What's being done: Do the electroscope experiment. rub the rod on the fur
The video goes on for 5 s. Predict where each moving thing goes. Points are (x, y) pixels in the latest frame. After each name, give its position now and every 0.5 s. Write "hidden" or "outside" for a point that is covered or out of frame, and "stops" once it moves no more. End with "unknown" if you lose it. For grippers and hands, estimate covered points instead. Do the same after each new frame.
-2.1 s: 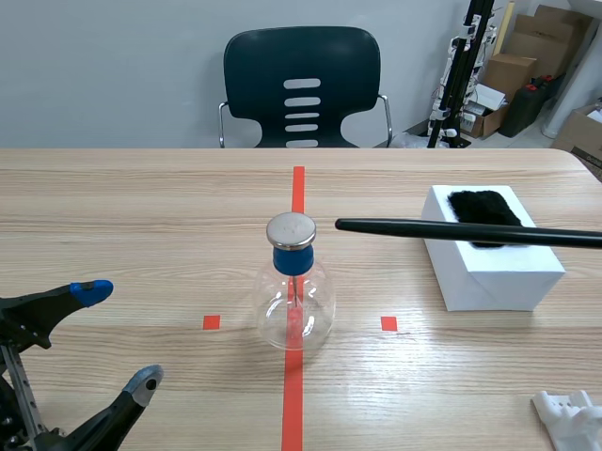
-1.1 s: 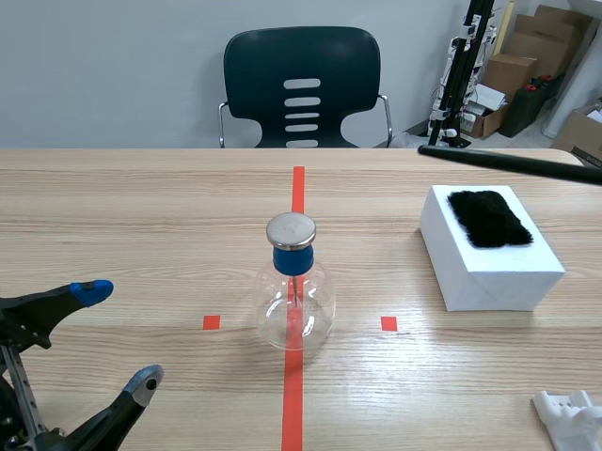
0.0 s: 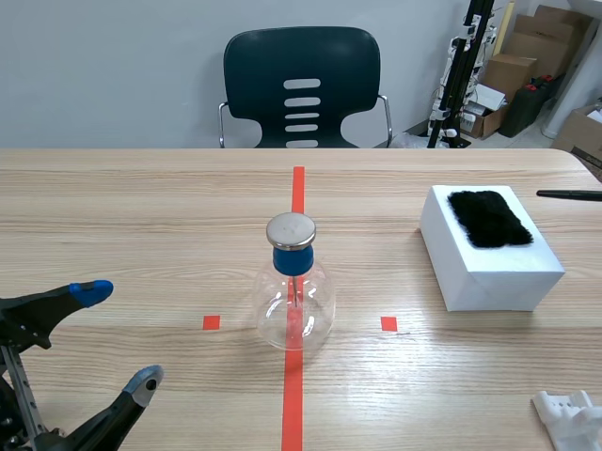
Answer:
black rod: (569, 195) (555, 216) (542, 214) (540, 217) (545, 223) (541, 214) (560, 237) (556, 240) (551, 237) (540, 222) (549, 226)

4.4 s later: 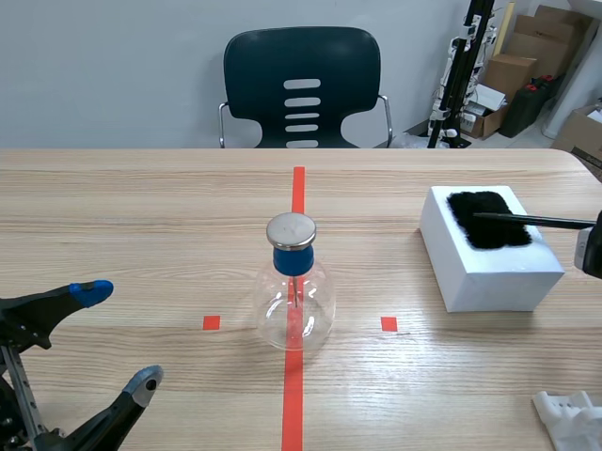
black rod: (537, 221) (553, 229) (532, 215) (557, 232) (535, 213) (555, 181) (562, 189) (556, 236) (558, 248) stops

